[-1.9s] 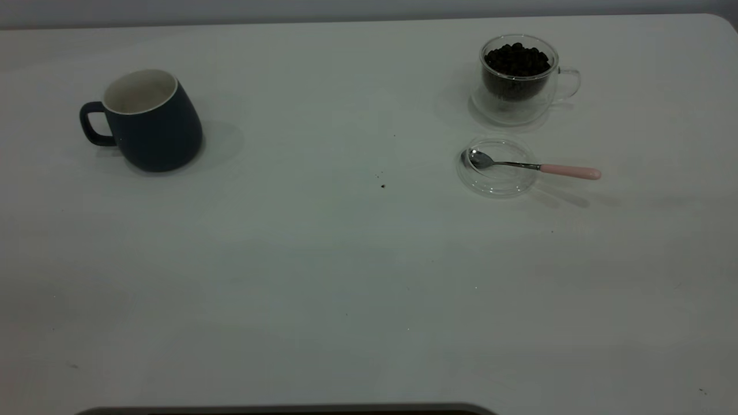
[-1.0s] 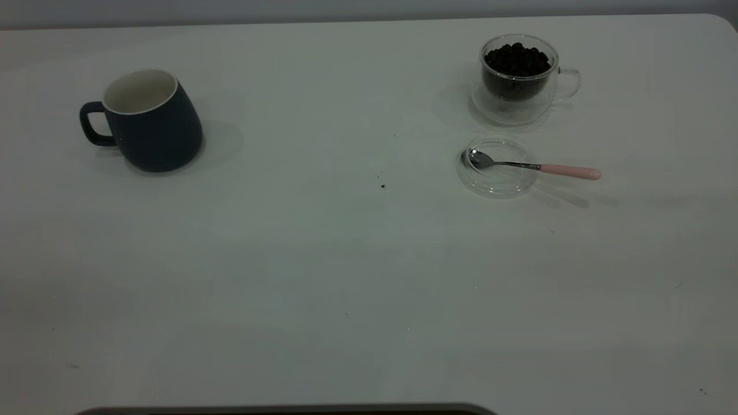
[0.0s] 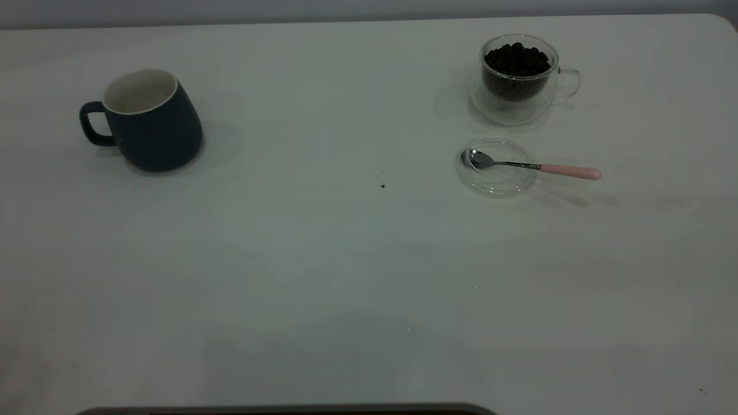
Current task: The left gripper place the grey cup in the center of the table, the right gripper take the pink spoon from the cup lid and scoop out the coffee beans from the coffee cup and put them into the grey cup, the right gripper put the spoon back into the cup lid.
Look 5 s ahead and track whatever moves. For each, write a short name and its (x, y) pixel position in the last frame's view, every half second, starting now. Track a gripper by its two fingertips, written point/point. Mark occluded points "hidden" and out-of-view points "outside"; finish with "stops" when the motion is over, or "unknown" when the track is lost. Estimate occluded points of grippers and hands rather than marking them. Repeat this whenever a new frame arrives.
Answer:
dark grey mug: (146, 120) (146, 120) (148, 119) (153, 118) (157, 117) (229, 119) (313, 123) (347, 124) stops
robot's left gripper: outside outside (65, 47)/(86, 80) (77, 70)/(84, 105) (96, 88)/(101, 124) (185, 95)/(184, 132) (303, 93)/(302, 134) outside/(272, 2) outside outside outside

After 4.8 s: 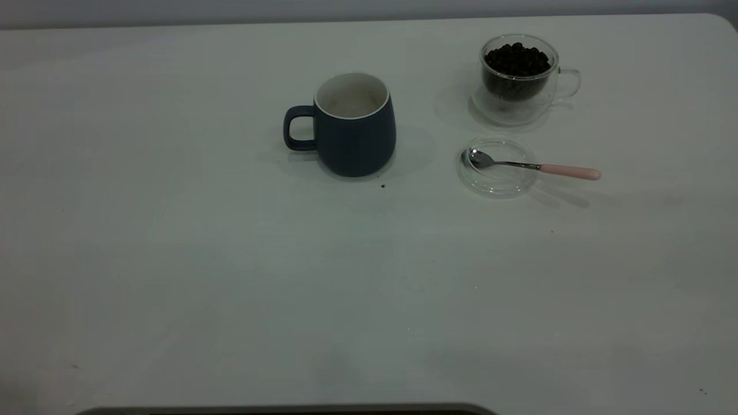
robot's right gripper: outside outside outside outside outside outside outside outside outside (737, 1)/outside (650, 48)/(694, 102)

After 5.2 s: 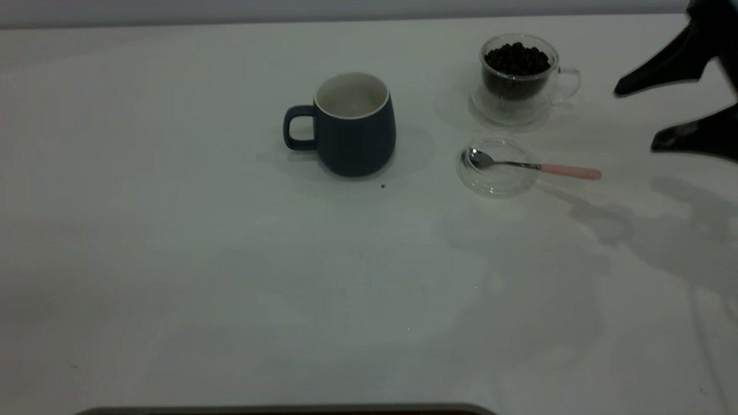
pink-handled spoon: (534, 166) (534, 166) (534, 166) (533, 165) (530, 163) (526, 153) (534, 156) (556, 77) (589, 23) (572, 40) (563, 48)
robot's right gripper: (619, 90)/(654, 143) (604, 158)/(632, 210) (584, 157)/(606, 202) (560, 152)/(579, 189) (551, 151)/(566, 180) (556, 147)/(563, 160) (569, 152)/(573, 159) (597, 62)/(601, 68) (632, 7)/(638, 10) (607, 23)/(612, 25) (595, 38)/(600, 41)

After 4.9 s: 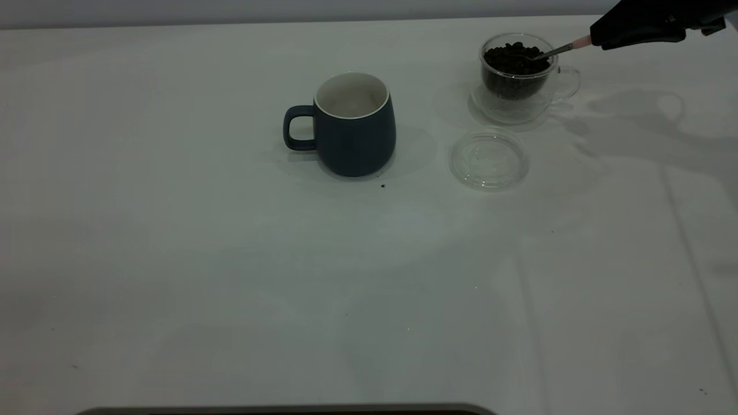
pink-handled spoon: (563, 48) (563, 49) (566, 60) (573, 61) (567, 54) (574, 48) (577, 39) (531, 36) (445, 45) (438, 32) (438, 18)
robot's right gripper: (596, 38)/(602, 40) (598, 37)/(603, 41) (600, 52)/(604, 57) (607, 55)/(611, 62) (603, 50)/(605, 57) (610, 45)/(612, 53) (618, 36)/(619, 44) (579, 31)/(581, 40) (484, 36)/(485, 44) (455, 45)/(457, 52) (461, 46)/(465, 47)

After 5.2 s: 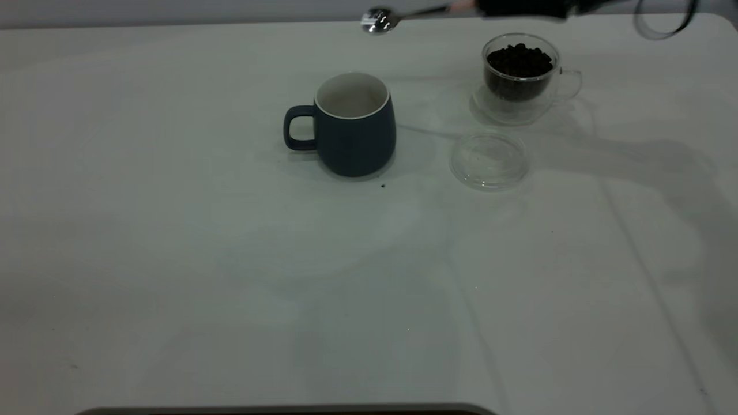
pink-handled spoon: (438, 10) (561, 76) (558, 124) (528, 139) (522, 145) (520, 151) stops
robot's right gripper: (482, 1)/(485, 4) (612, 57)/(616, 66) (595, 119)/(599, 127) (563, 132)/(567, 139) (547, 130)/(553, 143) (535, 132)/(561, 170) (558, 143)/(590, 174) (726, 45)/outside outside outside outside

